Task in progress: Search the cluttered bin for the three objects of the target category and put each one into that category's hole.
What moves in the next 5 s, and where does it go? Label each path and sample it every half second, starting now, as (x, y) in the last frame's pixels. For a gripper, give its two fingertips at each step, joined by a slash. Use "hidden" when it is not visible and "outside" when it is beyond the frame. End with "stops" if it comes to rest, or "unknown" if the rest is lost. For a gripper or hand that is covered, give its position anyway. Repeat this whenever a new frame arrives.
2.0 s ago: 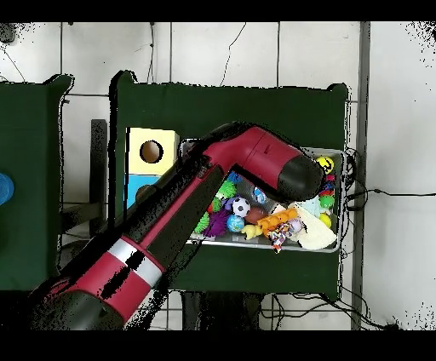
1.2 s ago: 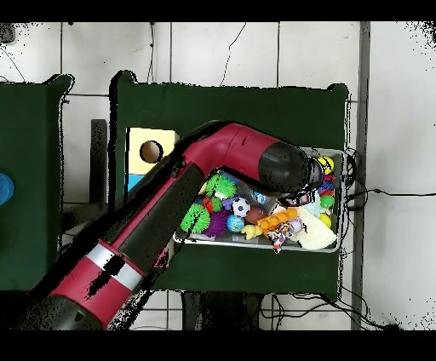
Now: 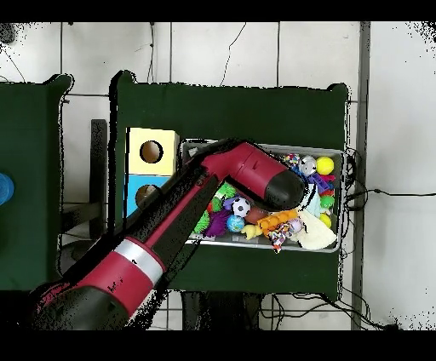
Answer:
robot gripper: (258, 187)/(281, 192) (253, 187)/(275, 192) (249, 187)/(272, 192) (248, 187)/(270, 192) (249, 188)/(270, 194) (249, 188)/(270, 195) (250, 189)/(272, 195) (250, 189)/(272, 196) (246, 188)/(268, 195) stops

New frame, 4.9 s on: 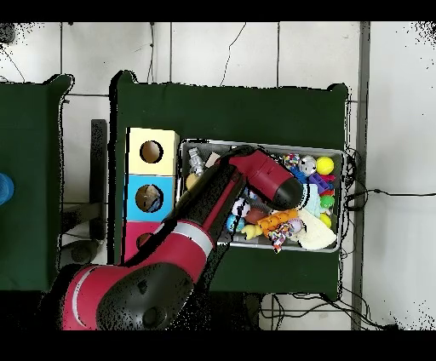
mini soccer ball: (240, 207) (240, 207) (240, 207) (240, 207) (240, 207) (240, 207) (240, 207) (240, 207) (240, 207) (240, 207) (229, 210)
robot gripper: (243, 187)/(265, 193) (241, 185)/(263, 192) (240, 185)/(262, 192) (240, 185)/(262, 192) (240, 185)/(262, 192) (240, 184)/(262, 191) (240, 184)/(262, 191) (242, 185)/(258, 190) (244, 186)/(253, 189) (244, 185)/(253, 187) (242, 182)/(251, 185)

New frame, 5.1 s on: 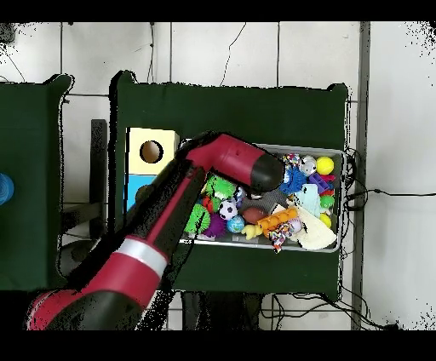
mini soccer ball: (228, 210) (236, 208) (242, 207) stops
robot gripper: (242, 182)/(251, 185) (243, 174)/(252, 177) (246, 175)/(255, 178) (236, 184)/(245, 186) (221, 191)/(230, 194) (201, 198)/(210, 201) (177, 205)/(187, 208) (168, 212)/(177, 215) (169, 211)/(178, 214) (172, 210)/(181, 213) (168, 210)/(176, 213)

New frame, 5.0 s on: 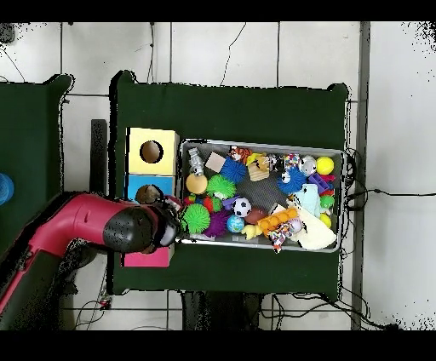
robot gripper: (168, 210)/(176, 213) (167, 210)/(176, 213) (166, 207)/(175, 211) (163, 203)/(171, 207) (158, 199)/(166, 204) (154, 201)/(162, 208) (155, 204)/(162, 211) (155, 204)/(161, 211) (154, 201)/(161, 208) (156, 197)/(163, 204) (158, 194)/(165, 201)

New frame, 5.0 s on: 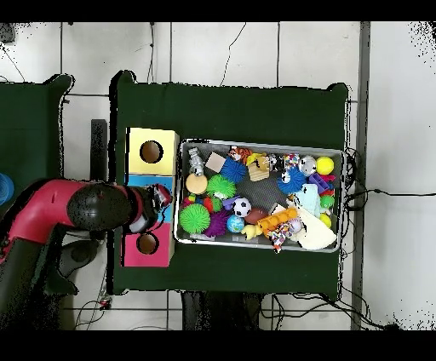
robot gripper: (158, 194)/(165, 201) (158, 194)/(165, 201) (159, 194)/(166, 201) (167, 196)/(172, 203) (169, 197)/(174, 204) (168, 198)/(174, 204) (168, 198)/(173, 204) (163, 195)/(168, 202) (156, 193)/(161, 200) stops

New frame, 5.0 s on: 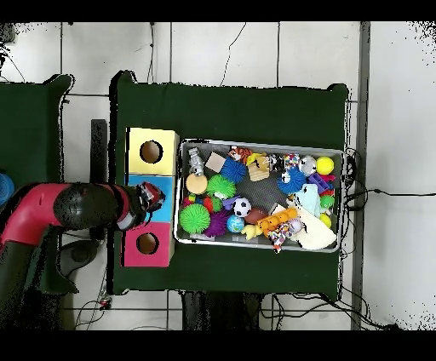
robot gripper: (154, 193)/(159, 200) (155, 193)/(160, 200) (155, 192)/(160, 199) (155, 192)/(160, 199) (154, 192)/(160, 199) (152, 190)/(160, 200) (148, 186)/(161, 204) (146, 184)/(160, 202) stops

